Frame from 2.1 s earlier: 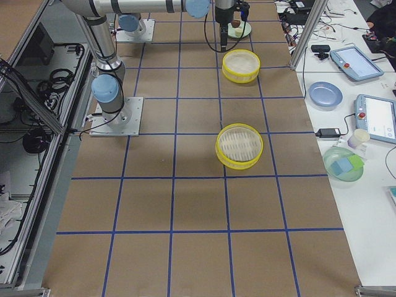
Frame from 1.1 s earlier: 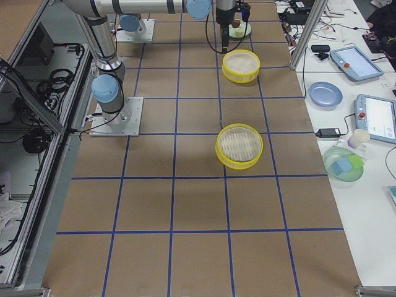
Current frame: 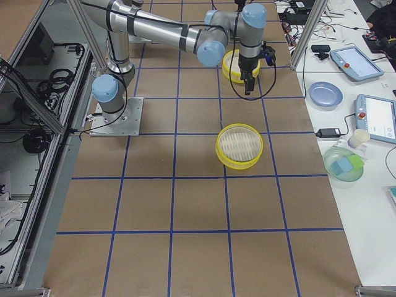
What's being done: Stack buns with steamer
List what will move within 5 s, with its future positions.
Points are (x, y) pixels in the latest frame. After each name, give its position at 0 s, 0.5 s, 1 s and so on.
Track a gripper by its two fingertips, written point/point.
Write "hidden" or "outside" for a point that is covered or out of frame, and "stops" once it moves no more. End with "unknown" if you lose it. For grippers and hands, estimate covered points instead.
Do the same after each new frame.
yellow slatted steamer tray: (239, 146) (239, 146) (239, 146) (239, 146) (239, 146) (239, 146) (239, 146) (239, 144) (241, 137) (247, 107) (249, 82)
white bun: hidden hidden (240, 29) (244, 33) (245, 39) (243, 47) (242, 55) (241, 59) (241, 59) hidden hidden
robot's left gripper: (244, 16)/(242, 24) (242, 28)/(240, 35) (244, 30)/(244, 32) (250, 29)/(250, 30) (248, 45)/(248, 45) (244, 53)/(246, 55) (243, 50)/(247, 54) (244, 44)/(247, 49) (246, 24)/(247, 31) (244, 16)/(243, 24) (242, 15)/(240, 22)
robot's right gripper: (243, 81)/(247, 95) (251, 116)/(256, 131) (251, 134)/(257, 150) (248, 147)/(253, 164) (244, 154)/(249, 170) (244, 154)/(248, 169) (243, 159)/(246, 169) (244, 164)/(244, 165) (247, 157)/(247, 158) (253, 125)/(253, 127) (252, 88)/(252, 89)

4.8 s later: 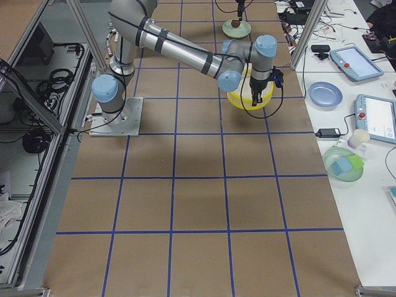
yellow slatted steamer tray: (250, 90) (247, 74) (244, 58) stops
brown bun: (236, 24) hidden hidden hidden hidden hidden hidden hidden hidden hidden (244, 47)
robot's left gripper: (243, 14)/(242, 22) (240, 18)/(238, 26) (239, 24)/(238, 27) (244, 21)/(244, 22) (248, 20)/(249, 20) (249, 26)/(250, 26) (249, 35)/(250, 35) (245, 37)/(253, 35) (243, 34)/(251, 33) (238, 16)/(242, 22) outside/(234, 2)
robot's right gripper: (254, 106)/(254, 107) (248, 75)/(248, 76) (243, 64)/(243, 65) (242, 62)/(242, 63) (242, 65)/(242, 66) (241, 68)/(240, 69) (241, 69)/(241, 70) (242, 69)/(242, 70) (243, 64)/(242, 71) (244, 50)/(244, 63) (226, 34)/(228, 47)

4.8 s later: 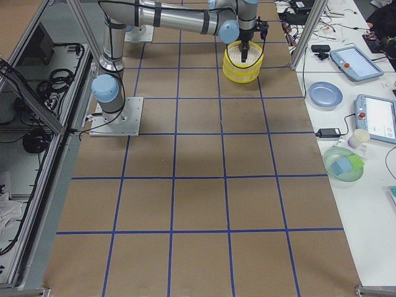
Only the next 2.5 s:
robot's left gripper: (236, 4)/(239, 11) outside outside stops
robot's right gripper: (236, 43)/(237, 55) (222, 32)/(223, 45) (220, 33)/(221, 46) (219, 33)/(220, 45) (206, 28)/(207, 40) (206, 30)/(207, 42)

